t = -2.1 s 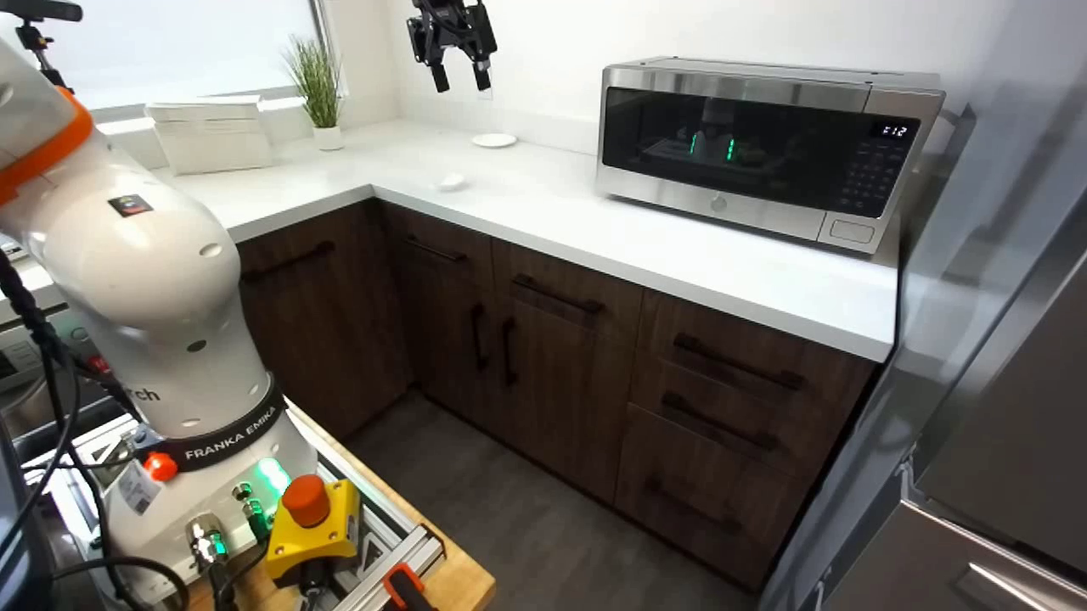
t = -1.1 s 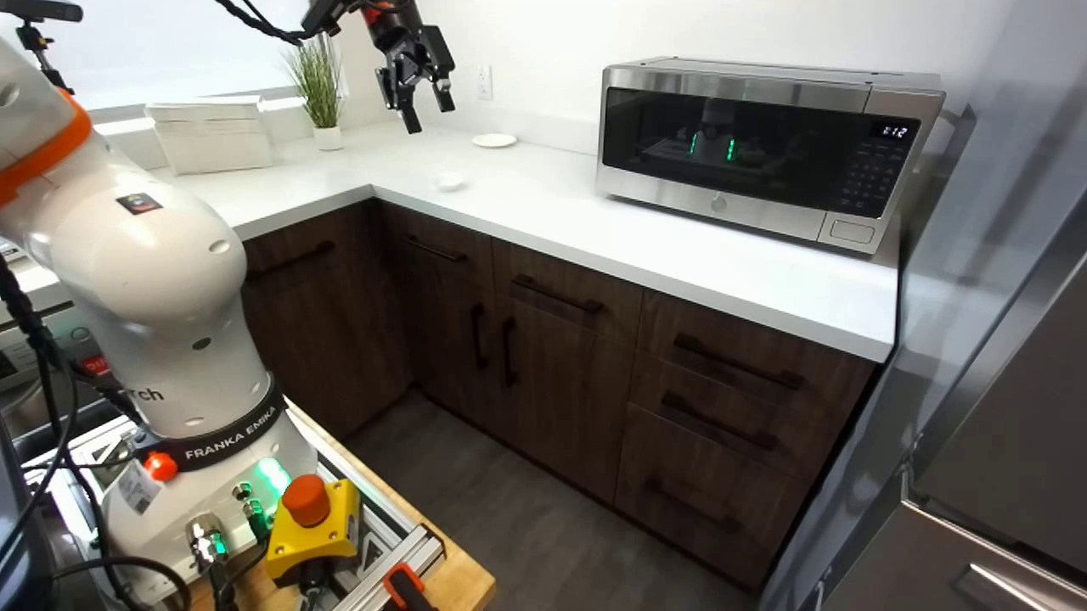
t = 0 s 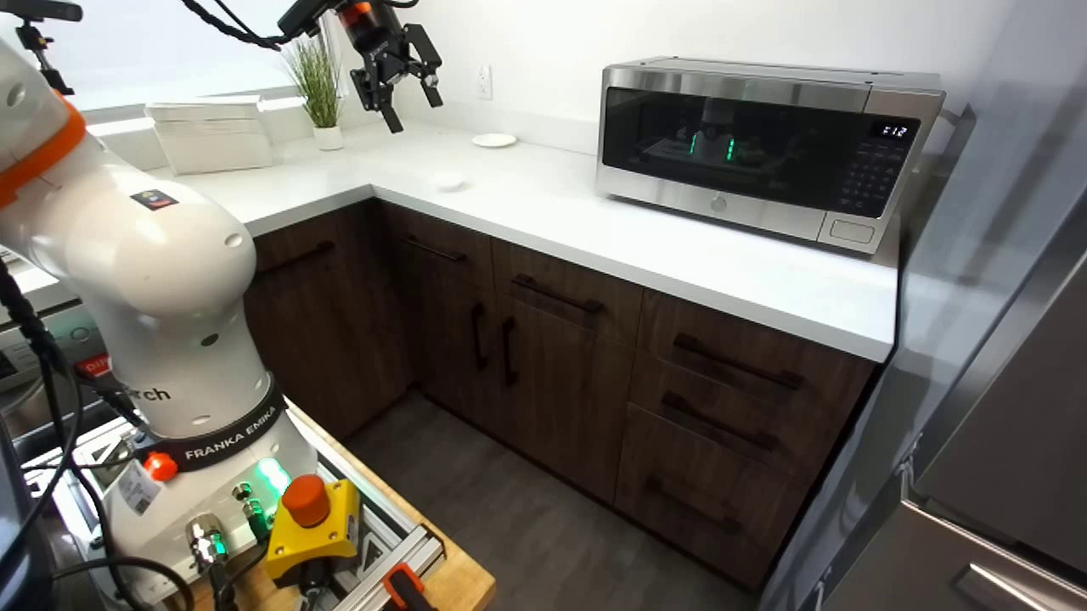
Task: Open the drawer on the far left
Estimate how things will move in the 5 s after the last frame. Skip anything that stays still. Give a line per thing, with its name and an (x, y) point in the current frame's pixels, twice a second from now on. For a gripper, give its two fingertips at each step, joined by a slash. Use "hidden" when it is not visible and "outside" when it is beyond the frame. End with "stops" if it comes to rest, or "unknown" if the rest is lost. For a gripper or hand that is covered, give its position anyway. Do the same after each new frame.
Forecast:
gripper: (439, 106)/(402, 131) (439, 99)/(402, 127) (419, 117)/(383, 146) (438, 124)/(401, 152) (410, 192)/(370, 214) (410, 217)/(370, 240) (401, 228)/(366, 253) (401, 235)/(367, 260) (404, 239)/(375, 265) (409, 236)/(381, 263) (409, 238)/(384, 265)

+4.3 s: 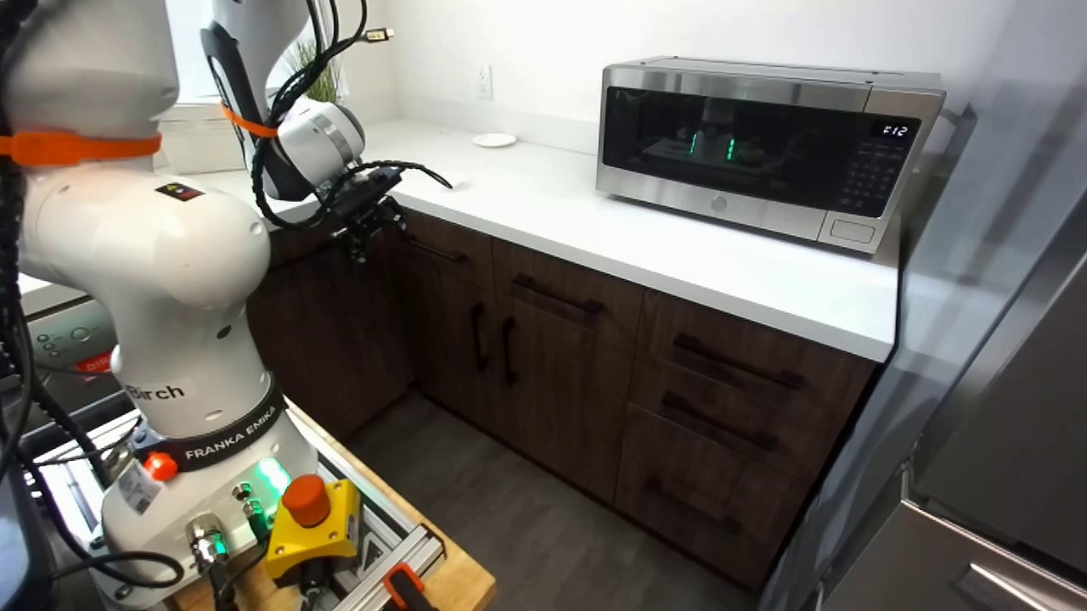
gripper: (405, 240)/(375, 266) (410, 236)/(385, 264) (411, 236)/(387, 263) (424, 237)/(399, 263) (425, 248)/(401, 273) (419, 244)/(398, 270) (418, 241)/(398, 267) (422, 244)/(402, 270) (422, 245)/(401, 269) (407, 249)/(384, 273) (378, 193)/(354, 221)

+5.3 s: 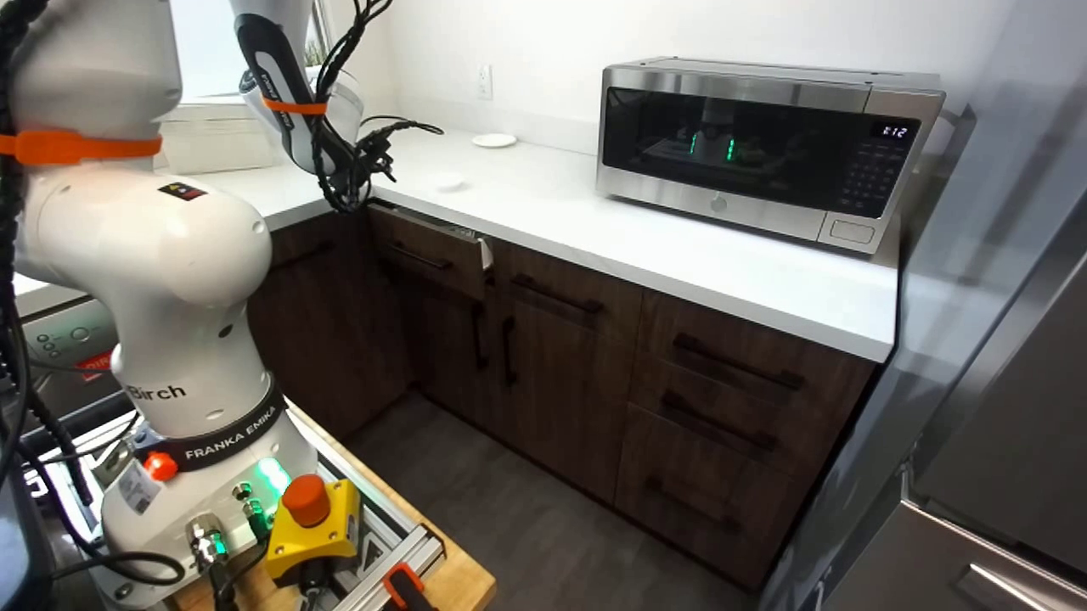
dark wooden drawer: (433, 251) (433, 251) (433, 251) (433, 251) (432, 252) (429, 255) (428, 255) (428, 255) (420, 259) (405, 268) (395, 271)
gripper: (392, 181)/(368, 209) (412, 207)/(386, 233) (416, 208)/(390, 234) (420, 215)/(394, 238) (421, 221)/(396, 245) (403, 225)/(375, 248) (396, 213)/(368, 237) (414, 224)/(386, 246) (411, 235)/(383, 256) (373, 253)/(341, 273) (363, 216)/(328, 234)

